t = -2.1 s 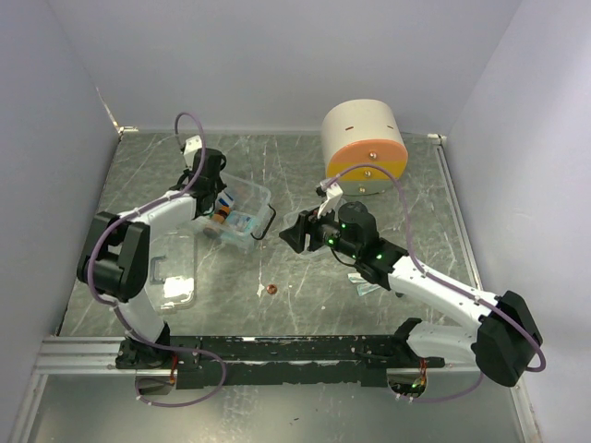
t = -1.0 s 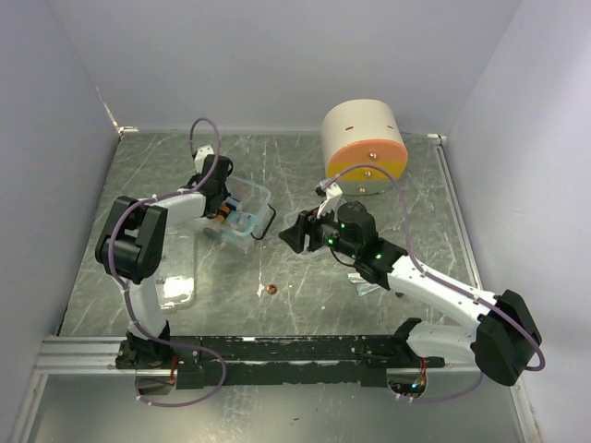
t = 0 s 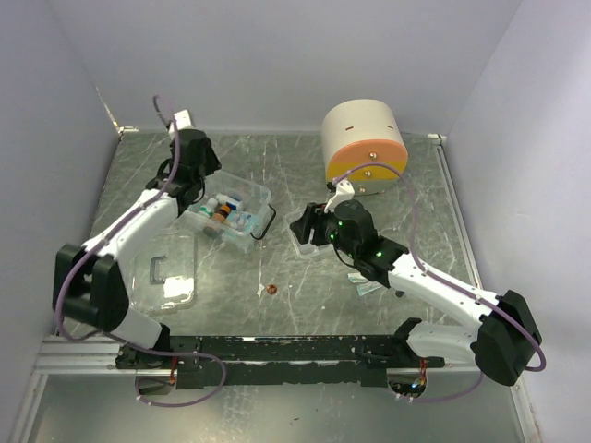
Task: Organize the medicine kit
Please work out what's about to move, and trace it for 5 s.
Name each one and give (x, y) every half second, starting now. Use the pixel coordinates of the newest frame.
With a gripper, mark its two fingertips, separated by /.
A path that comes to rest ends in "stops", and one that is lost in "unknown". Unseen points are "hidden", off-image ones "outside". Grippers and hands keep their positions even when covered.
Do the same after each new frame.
robot's left gripper: (200, 159)/(213, 154) (182, 183)/(210, 177) (195, 182)/(222, 185) (202, 181)/(227, 187) stops
robot's right gripper: (292, 224)/(309, 222) (307, 229)/(326, 229) (335, 231)/(364, 235) (358, 244)/(388, 254) (354, 242)/(382, 250) (350, 246)/(377, 252) (352, 251)/(376, 257) (352, 250)/(379, 256) (351, 250)/(378, 254) (343, 255)/(369, 257) (349, 252)/(367, 255)

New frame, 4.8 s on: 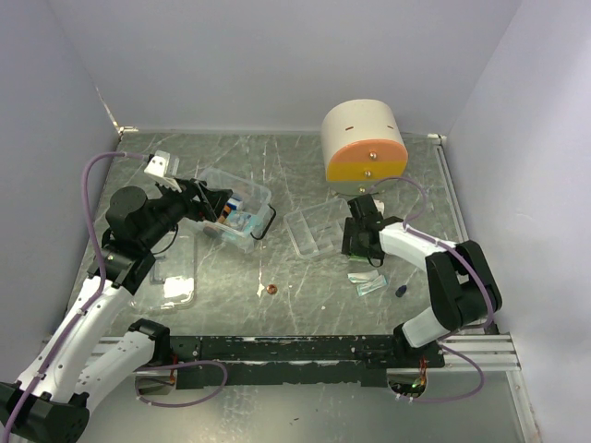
small green packet: (360, 256) (360, 256) hidden hidden hidden hidden (317, 219) stops
robot's right gripper: (347, 252)/(368, 256) (350, 252)/(368, 256) (349, 228)/(367, 232) (309, 208)/(326, 205) (308, 217)/(324, 213) (307, 220)/(326, 215) (310, 208)/(333, 205) (360, 250)/(372, 255) (371, 273)/(378, 279) (372, 276)/(378, 282) (364, 269)/(373, 278)

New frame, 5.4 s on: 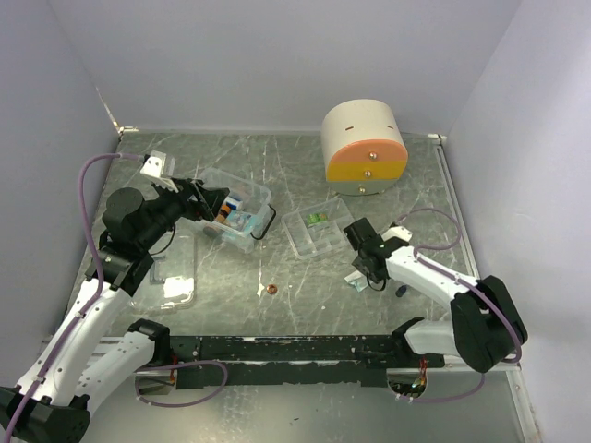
white sachet: (358, 274) (357, 274) (359, 272) hidden (302, 222) (300, 226) stops
robot's right gripper: (363, 265)/(373, 273) (358, 259)/(369, 265) (358, 268)/(362, 271) (349, 249)/(351, 250) (303, 211)/(305, 211) (291, 219)/(293, 218) (290, 223)/(298, 220) (310, 216)/(319, 216) (360, 253)/(368, 258) (370, 272)/(377, 279) (369, 275)/(374, 280)

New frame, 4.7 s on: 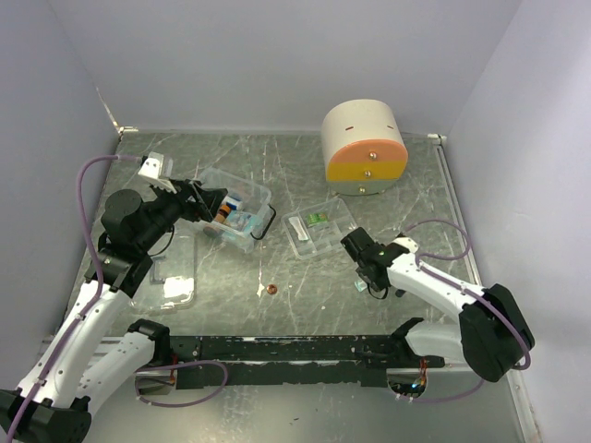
teal bandage packet: (368, 281) (368, 280) (365, 276) (343, 252) (311, 228) (298, 225) (298, 227) (298, 230) (298, 232) hidden (296, 230)
robot's left gripper: (200, 182)/(225, 189) (199, 182)/(224, 188) (199, 182)/(224, 188) (199, 182)/(224, 188) (199, 182)/(224, 188) (199, 182)/(224, 188) (199, 182)/(224, 188) (199, 182)/(224, 188) (199, 182)/(224, 188) (183, 181)/(209, 183) (136, 193)/(164, 180)
robot's right gripper: (369, 273)/(375, 280) (370, 277)/(374, 281) (371, 277)/(372, 278) (347, 247)/(349, 248) (309, 218)/(310, 218) (295, 224)/(297, 223) (295, 230)/(296, 230) (292, 230)/(297, 228) (287, 223)/(298, 220) (270, 261)/(287, 256) (267, 287)/(281, 278)

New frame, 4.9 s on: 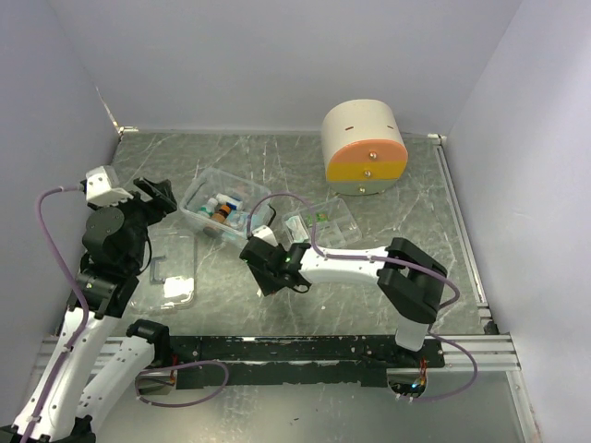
robot's left gripper: (138, 191)/(166, 180) (132, 196)/(160, 182) (132, 196)/(159, 182) (131, 196)/(159, 182) (133, 196)/(161, 182) (139, 194)/(167, 182) (140, 194)/(168, 182) (140, 193)/(168, 182) (141, 193)/(170, 181) (191, 195)/(215, 192) (241, 206)/(262, 210)
robot's right gripper: (266, 286)/(281, 277) (266, 289)/(277, 283) (266, 289)/(275, 283) (266, 289)/(274, 284) (281, 260)/(289, 257) (315, 242)/(324, 242) (319, 240)/(328, 240) (316, 241)/(325, 241) (315, 237)/(328, 237) (326, 223)/(340, 223) (348, 219)/(361, 221)

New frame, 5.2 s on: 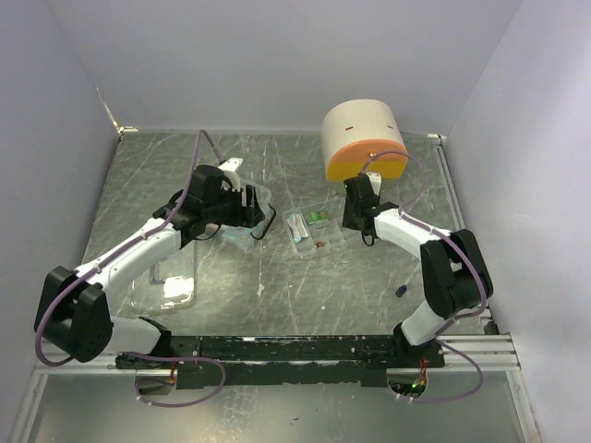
clear medicine box with black handle: (227, 209) (227, 209) (229, 209) (236, 213) (244, 219) stops
clear divided tray: (320, 228) (320, 228) (324, 234) (327, 243) (326, 248) stops
small green packet: (319, 217) (319, 217) (325, 223) (333, 233) (334, 239) hidden hidden hidden hidden hidden hidden
white sachet: (298, 227) (298, 227) (303, 228) (310, 231) (312, 234) (312, 234) (312, 233) (309, 232) stops
teal bandage packet: (296, 228) (296, 228) (301, 229) (307, 231) (309, 233) (309, 233) (309, 233) (305, 232) stops
small round red tin: (319, 245) (319, 245) (318, 250) (314, 256) (310, 259) (310, 259) (310, 259) (305, 257) stops
robot's left gripper: (245, 213)/(264, 217) (248, 220)/(267, 224) (251, 225)/(270, 229) (260, 232)/(277, 237) (267, 242)/(283, 250) (252, 225)/(273, 234) (229, 201)/(254, 209) stops
robot's right gripper: (350, 221)/(363, 223) (352, 224)/(364, 225) (352, 236)/(364, 238) (348, 260)/(363, 264) (341, 259)/(357, 261) (322, 245)/(331, 242) (321, 247)/(328, 243) (317, 247)/(324, 243) (316, 247)/(325, 241) (318, 251)/(328, 245) (317, 250)/(323, 246)

